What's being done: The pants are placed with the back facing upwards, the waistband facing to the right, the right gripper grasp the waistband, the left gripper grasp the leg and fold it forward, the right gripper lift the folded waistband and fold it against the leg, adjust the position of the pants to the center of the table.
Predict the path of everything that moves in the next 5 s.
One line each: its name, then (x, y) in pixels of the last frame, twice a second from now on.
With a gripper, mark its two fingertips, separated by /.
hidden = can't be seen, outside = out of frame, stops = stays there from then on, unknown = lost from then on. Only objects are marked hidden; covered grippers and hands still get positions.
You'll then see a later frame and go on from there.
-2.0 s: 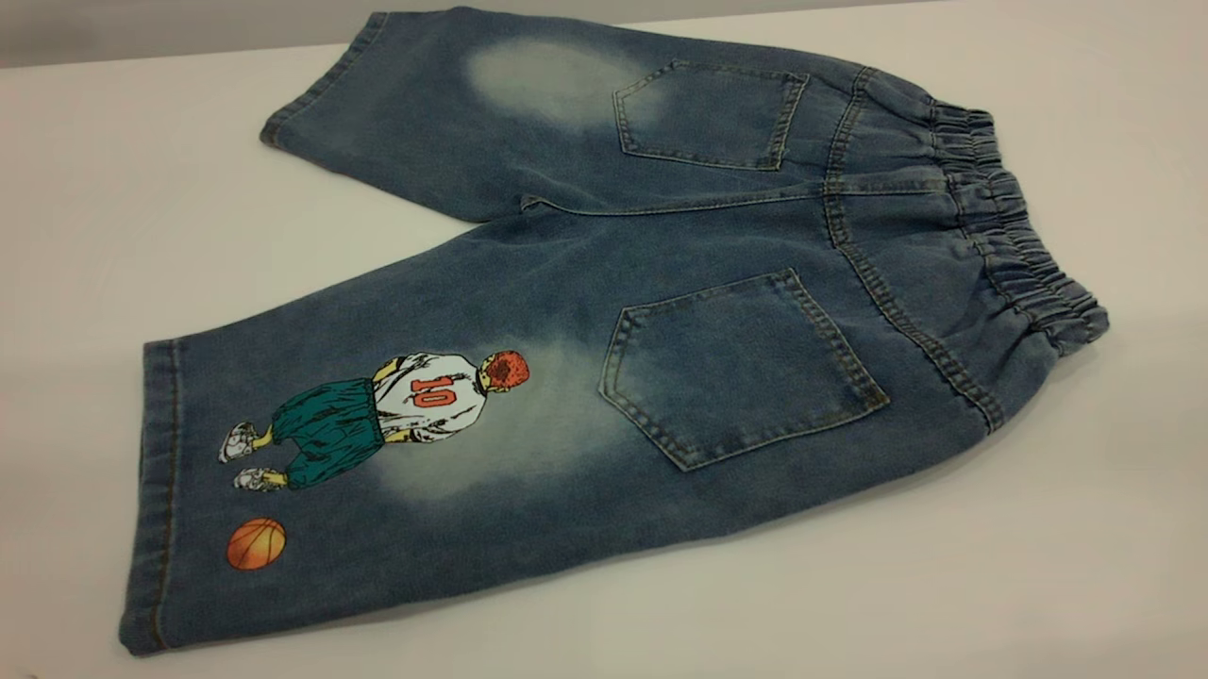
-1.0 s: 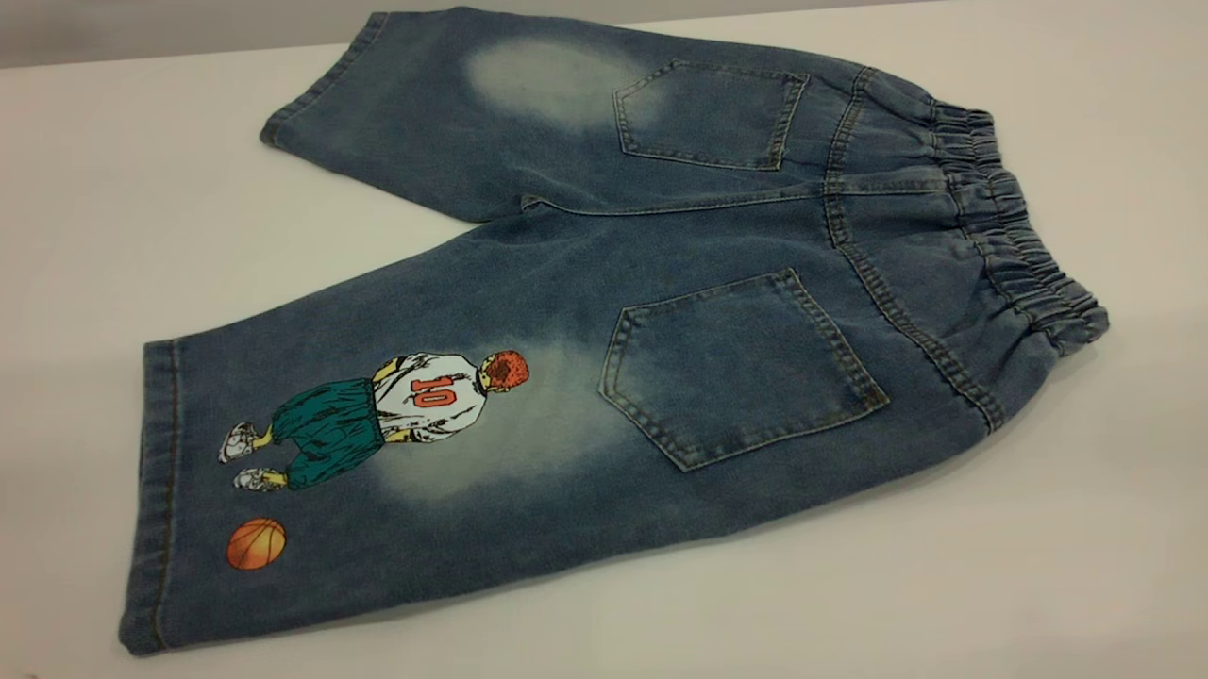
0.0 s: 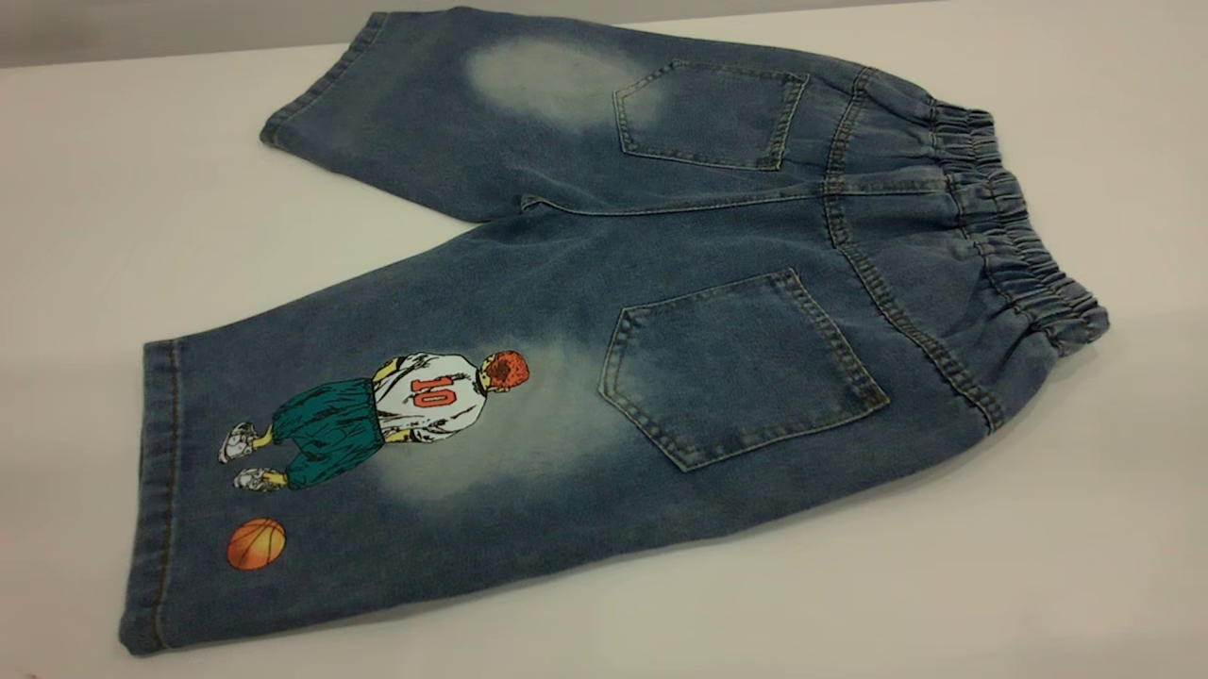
robot's left gripper: outside outside outside outside (46, 33)/(109, 50) (48, 41)/(110, 59) (49, 42)/(109, 62) (50, 44)/(109, 65) (50, 49)/(109, 69) (52, 56)/(110, 76) (32, 188)/(79, 223)
robot's right gripper: outside outside outside (1206, 213)/outside (1027, 337)/(1096, 370) (1037, 322)/(1107, 351) (1111, 300)/(1180, 334) (1078, 337)/(1141, 373) (1065, 314)/(1126, 349) (1036, 326)/(1090, 361) (1049, 338)/(1054, 341)

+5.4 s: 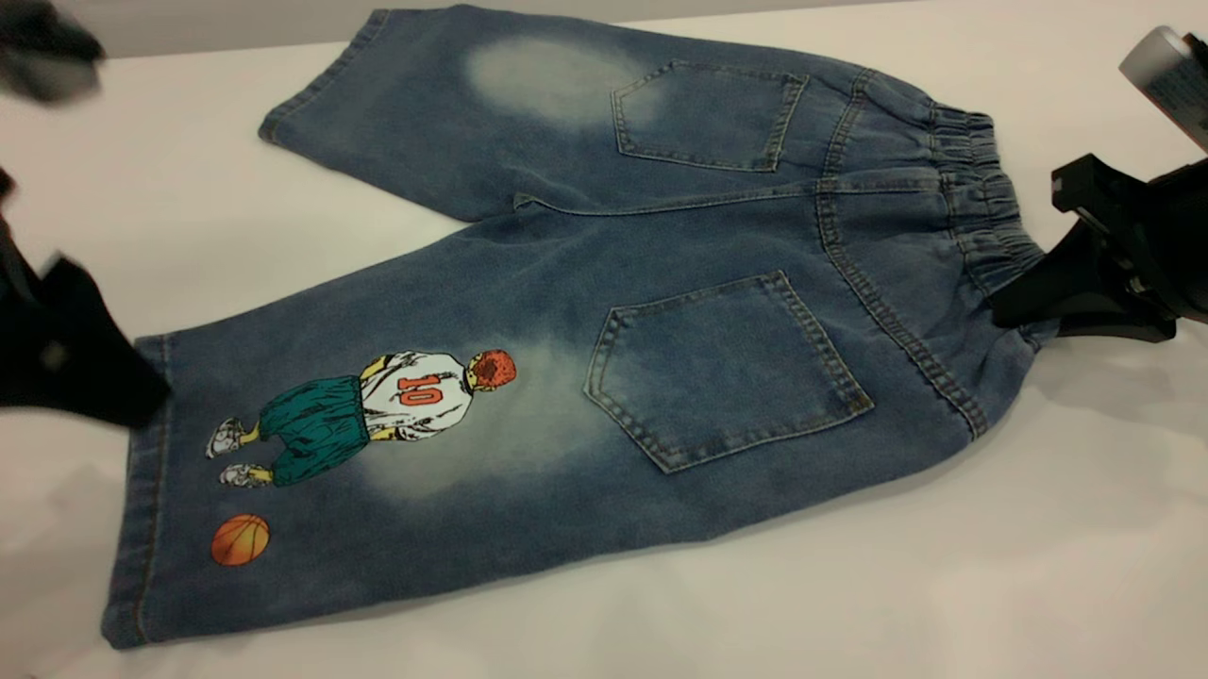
blue denim pants: (604, 315) (604, 315) (604, 315) (604, 316) (587, 322) (575, 290) (564, 251) (522, 178) (534, 126) (553, 111) (567, 111)
robot's left gripper: (75, 398)/(118, 434) (106, 537)/(148, 569) (106, 615)/(150, 649) (152, 654)/outside (98, 670)/outside (92, 642)/(94, 645) (69, 381)/(71, 384) outside outside outside outside
robot's right gripper: (1031, 324)/(1035, 328) (1031, 323)/(1035, 327) (1031, 323)/(1036, 327) (1030, 323)/(1036, 327) (1024, 318)/(1031, 323) (1011, 284)/(1017, 290) (952, 208)/(956, 216) (929, 126)/(930, 137) (935, 75)/(937, 87) (961, 75)/(962, 87) (981, 95)/(982, 107)

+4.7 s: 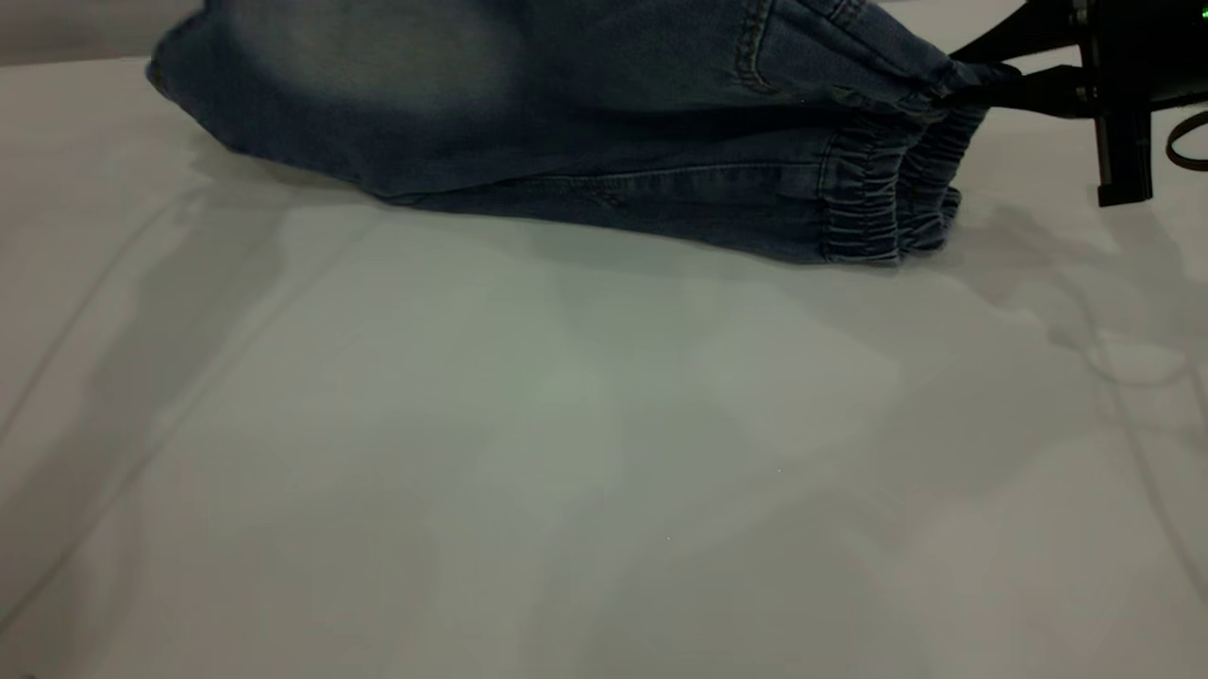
blue denim pants: (561, 111) (570, 111) (578, 110) (586, 111) (568, 113) (576, 119) (579, 121) (579, 121) (579, 117) (569, 115) (560, 116)
robot's left gripper: outside outside outside outside outside outside outside outside outside outside (515, 61)/(555, 103)
robot's right gripper: (968, 85)/(969, 97) (987, 101)/(988, 112) (1005, 67)/(1006, 79) (1009, 69)/(1010, 86) (997, 40)/(1004, 99) (965, 20)/(978, 83) (925, 158)/(957, 206) (901, 172)/(934, 224) (902, 132)/(941, 188) (933, 161)/(942, 173) outside

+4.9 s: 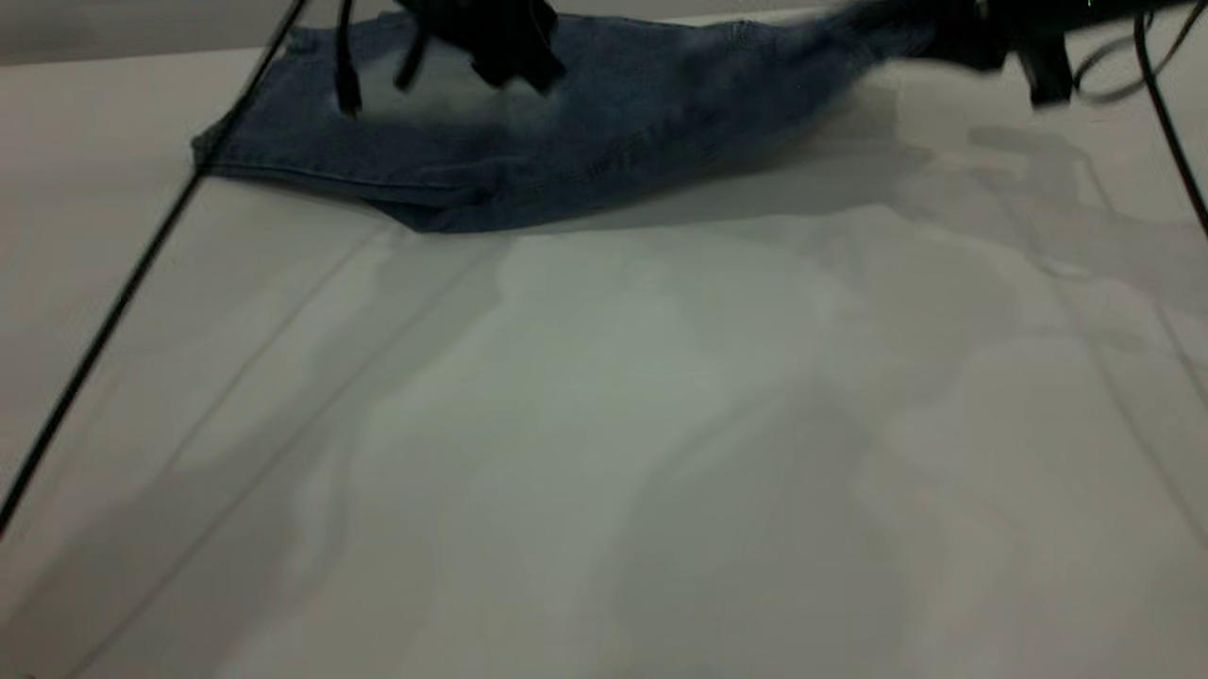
blue denim pants: (549, 111) (591, 132) (608, 139) (613, 143) (619, 145) (647, 154) (654, 165) (634, 174) (617, 189) (584, 189) (565, 200)
robot's left gripper: (493, 17)/(534, 61) (663, 116)/(706, 157) (604, 52)/(644, 101) (416, 38)/(453, 79) (432, 110)/(469, 143) (501, 201)/(533, 231) (519, 201)/(552, 232) outside outside outside outside
robot's right gripper: (897, 43)/(904, 57) outside outside outside outside outside outside outside outside outside (393, 23)/(435, 43)

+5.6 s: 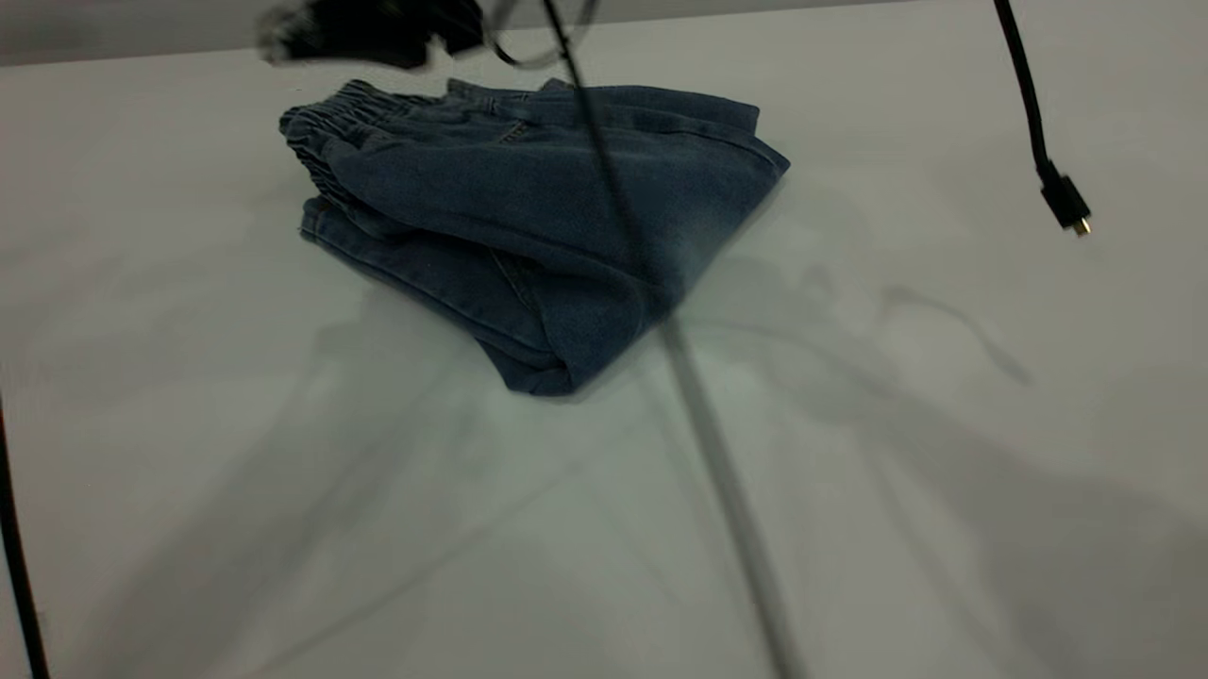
blue denim pants: (542, 213) (542, 213) (542, 213) (542, 213) (544, 215) (530, 247) (517, 279) stops
robot's right gripper: outside outside (299, 10)/(392, 33) (447, 87)/(521, 99) (467, 159)/(533, 178) (432, 209)/(504, 215) (459, 272)/(527, 251) (451, 245)/(517, 220) (389, 74)/(465, 56) outside outside

